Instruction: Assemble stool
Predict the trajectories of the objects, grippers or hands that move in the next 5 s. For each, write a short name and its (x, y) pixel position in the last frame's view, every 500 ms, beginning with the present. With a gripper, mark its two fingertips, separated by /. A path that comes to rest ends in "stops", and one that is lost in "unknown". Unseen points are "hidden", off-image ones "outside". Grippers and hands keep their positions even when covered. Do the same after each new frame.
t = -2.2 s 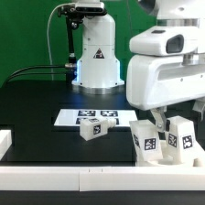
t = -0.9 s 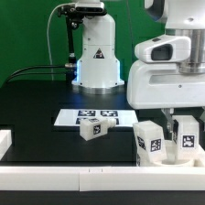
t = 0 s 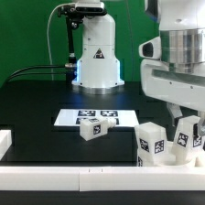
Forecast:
white round stool seat: (167, 158) (167, 158) (167, 158) (167, 158) (167, 158) (167, 158) (167, 158) (166, 158) (166, 157) (166, 154) (166, 154)
white stool leg with tags: (152, 144) (153, 145) (153, 145) (153, 145) (153, 145) (153, 145) (153, 145) (152, 144) (149, 141) (148, 133) (152, 130)
white stool leg with tags: (188, 140) (191, 141) (191, 141) (191, 141) (191, 141) (191, 141) (191, 141) (191, 141) (191, 142) (188, 140) (179, 139)
gripper: (183, 128)/(198, 133) (187, 128)/(197, 135) (179, 113)/outside (178, 116)/outside (178, 120)/outside (201, 124)/outside (203, 133)/(194, 120) (201, 144)/(188, 130) (194, 140)/(192, 134) (183, 137)/(196, 133) (174, 135)/(193, 135)

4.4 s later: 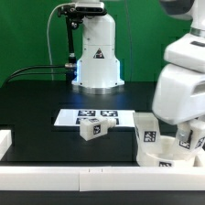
white round stool seat: (166, 154) (166, 154) (166, 153) (167, 154) (167, 156) (164, 158) stops
white stool leg with tags: (148, 134) (152, 130) (155, 127) (160, 124) (165, 127) (160, 130) stops
white stool leg with tags: (189, 140) (181, 139) (172, 138) (163, 138) (152, 139) (146, 143) stops
gripper: (186, 138)/(197, 134) (177, 136)/(194, 135) (162, 131)/(182, 138) (154, 130)/(170, 139) (145, 130)/(152, 140) (144, 127)/(152, 143) (137, 106)/(150, 121) (135, 106)/(151, 121) (119, 97)/(143, 107) (106, 100)/(132, 108) (83, 98)/(109, 105)

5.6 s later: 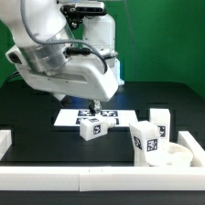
white stool leg with tags: (96, 128) (96, 128) (96, 128) (96, 128) (96, 128) (97, 128) (94, 100) (110, 79) (130, 65) (147, 71) (165, 92)
gripper: (70, 106)/(94, 111) (69, 107)/(91, 114) (73, 114)/(93, 122) (83, 119)/(99, 129) (91, 123)/(109, 132) (94, 125)/(103, 130) (90, 98)/(100, 101) (93, 93)/(105, 94) (132, 65)/(149, 66) (144, 74)/(164, 76) (153, 91)/(174, 93)

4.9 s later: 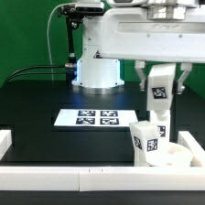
white stool leg with tags: (146, 143) (146, 143) (146, 143) (146, 143) (146, 143) (146, 143) (147, 143) (150, 142) (153, 143) stops
white stool leg with tags: (160, 90) (183, 99) (188, 105) (190, 111) (197, 119) (195, 124) (193, 129) (192, 135) (192, 137) stops
gripper: (152, 90)/(173, 92) (173, 100)/(193, 103) (178, 106)/(197, 109) (182, 110)/(199, 113) (191, 119)/outside (193, 123)/outside (185, 130)/(203, 132) (184, 135)/(201, 136) (184, 136)/(202, 138) (175, 136)/outside (176, 118)/outside

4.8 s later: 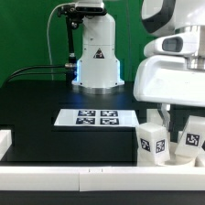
white stool leg with tags: (159, 130) (159, 130) (159, 130) (159, 130) (159, 130) (159, 130) (159, 130) (161, 130) (162, 130) (163, 129) (164, 129)
white stool leg with tags: (153, 144) (153, 144) (153, 144) (153, 144) (153, 144) (153, 144) (152, 144) (150, 142) (147, 140) (146, 139) (147, 139)
white stool leg with tags: (192, 138) (192, 138) (192, 138) (192, 138) (192, 138) (192, 138) (191, 138) (190, 138) (190, 138) (188, 138) (186, 138)
gripper: (174, 128)/outside (175, 111)/outside (182, 111)/outside (182, 111)/outside (192, 110)/outside (196, 108)/(203, 104) (194, 121)/outside (189, 134)/(202, 126) (190, 132)/(200, 129) (179, 130)/(198, 131) (178, 128)/(199, 132)

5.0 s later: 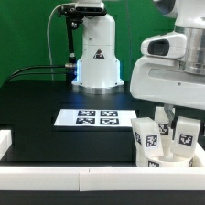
white stool leg with tags: (147, 139) (152, 142) (150, 142) (148, 142) (148, 142) (148, 142) (148, 142) (148, 142) (148, 142) (148, 142) (145, 141)
white stool leg with tags: (186, 138) (183, 140) (183, 140) (181, 140) stops
gripper: (178, 128)/(199, 132) (180, 129)/(193, 135) (183, 130)/(186, 136) (186, 127)/(186, 138) (187, 109)/(203, 119) (177, 108)/outside (179, 110)/outside (178, 118)/outside (178, 126)/(200, 119) (175, 140)/(195, 132) (177, 137)/(192, 134)

